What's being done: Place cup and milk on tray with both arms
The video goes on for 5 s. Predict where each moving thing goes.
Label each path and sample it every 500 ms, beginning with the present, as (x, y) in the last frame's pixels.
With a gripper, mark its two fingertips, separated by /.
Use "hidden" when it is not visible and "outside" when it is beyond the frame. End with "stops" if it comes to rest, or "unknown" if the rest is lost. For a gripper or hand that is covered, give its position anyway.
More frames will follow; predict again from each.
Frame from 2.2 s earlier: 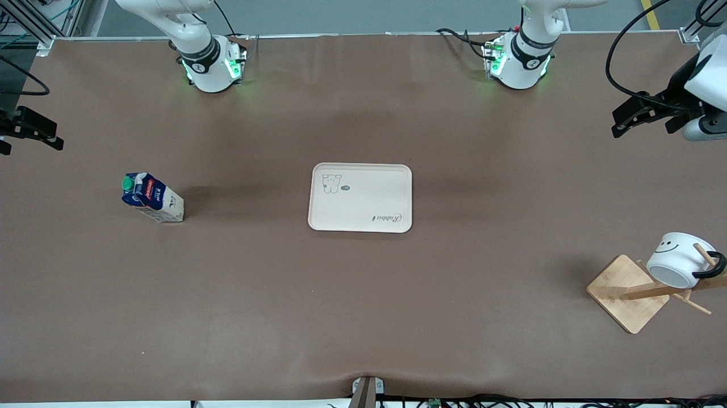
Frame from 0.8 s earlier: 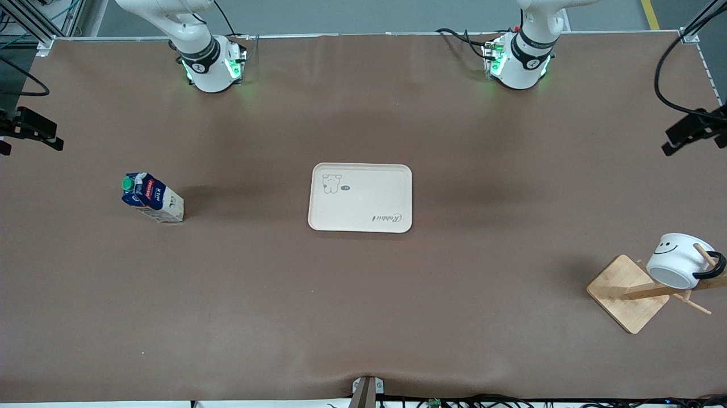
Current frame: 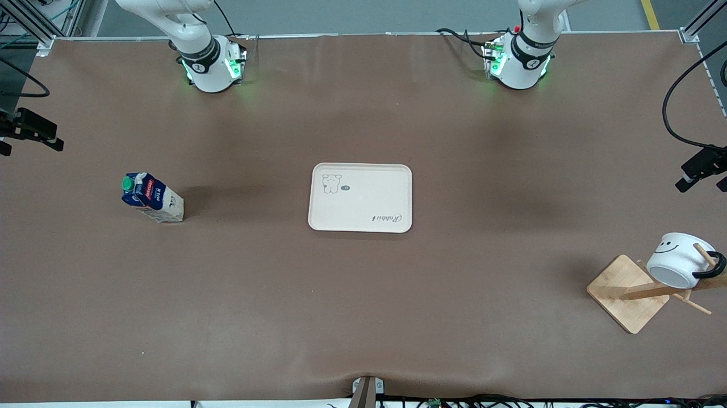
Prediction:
white smiley mug: (683, 261) (683, 261) (683, 261) (683, 262) (682, 264) (681, 264) (681, 263) (680, 261) (665, 247) (642, 238) (599, 229)
robot's left gripper: (680, 190)/(718, 189) (680, 213)/(715, 214) (667, 233)/(695, 237) (670, 244)/(688, 246) (672, 251)/(688, 254) (672, 254)/(681, 256) (668, 254)/(672, 254) (664, 251)/(667, 251) (650, 234)/(653, 235) (639, 227)/(641, 228) (598, 224)/(600, 224)
robot's right gripper: (12, 151)/(60, 147) (12, 151)/(60, 147) (12, 152)/(60, 147) (22, 160)/(69, 156) (25, 166)/(71, 162) (38, 176)/(83, 171) (49, 183)/(90, 180) (61, 184)/(97, 183) (83, 182)/(116, 181) (107, 184)/(138, 182) (121, 186)/(151, 184)

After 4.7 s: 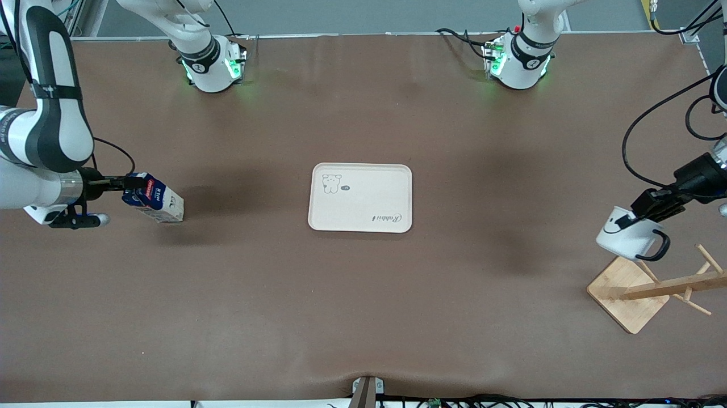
white smiley mug: (629, 235) (570, 224) (519, 212) (472, 199) (432, 189) (404, 179) (394, 173) stops
blue and white milk carton: (153, 198) (153, 198) (160, 198) (152, 193) (123, 195) (117, 194) (147, 189) (189, 183) (231, 190) (283, 194) (308, 188)
robot's left gripper: (621, 226)/(623, 227) (565, 220)/(567, 220) (514, 213)/(515, 212) (468, 207)/(469, 204) (420, 199)/(421, 197) (398, 192)/(399, 189) (389, 186)/(390, 184) (388, 185)/(389, 183) (387, 190)/(388, 188) (389, 198)/(393, 185) (385, 215)/(391, 185)
robot's right gripper: (113, 184)/(144, 183) (126, 189)/(156, 187) (136, 187)/(153, 186) (126, 181)/(142, 180) (92, 180)/(110, 180) (82, 180)/(101, 179) (118, 175)/(138, 172) (163, 168)/(183, 166) (207, 172)/(227, 170) (267, 175)/(286, 174) (295, 169)/(313, 169)

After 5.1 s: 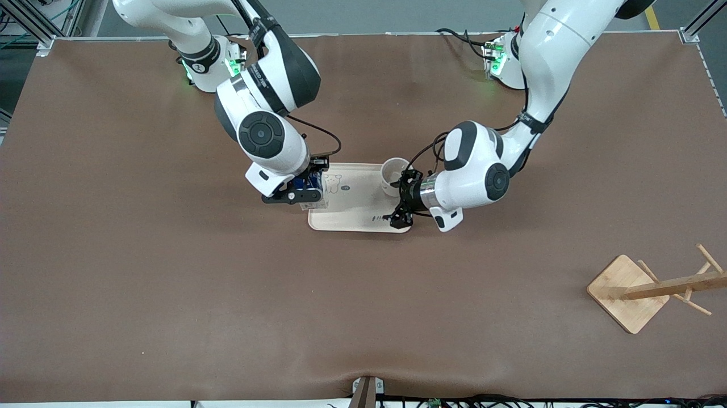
blue and white milk carton: (312, 187) (319, 187) (325, 187) stops
robot's left gripper: (385, 216)/(392, 187) (417, 220)/(428, 188) (450, 233)/(462, 199) (475, 240)/(490, 207) (518, 232)/(540, 202) (555, 217)/(586, 193) (589, 196)/(626, 176) (600, 186)/(642, 171) (615, 163)/(663, 153) (610, 139)/(657, 132) (606, 123)/(653, 118)
robot's right gripper: (297, 170)/(315, 169) (315, 173)/(333, 172) (319, 174)/(336, 173) (313, 173)/(343, 173) (313, 177)/(347, 176) (278, 182)/(315, 184) (196, 193)/(234, 204) (113, 191)/(147, 208) (37, 187)/(80, 196) (37, 137)/(81, 142) (18, 135)/(65, 141)

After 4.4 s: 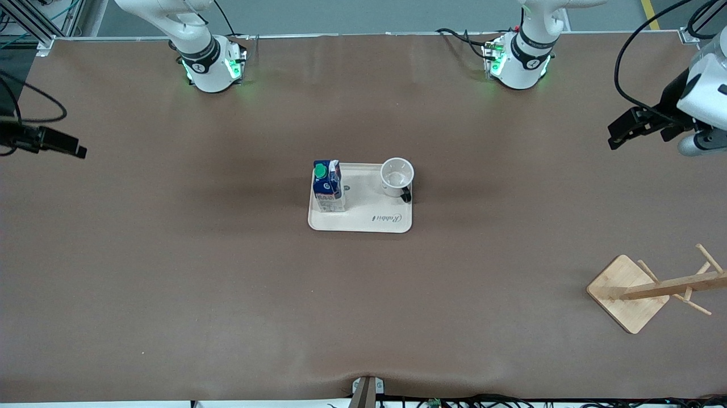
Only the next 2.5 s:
robot's left gripper: (612, 144)/(659, 137) (606, 124)/(653, 118) (607, 126)/(654, 122) (607, 129)/(654, 125) (606, 130)/(653, 126) (610, 124)/(658, 120)
robot's right gripper: (40, 148)/(83, 153) (24, 135)/(72, 140) (21, 128)/(68, 135) stops

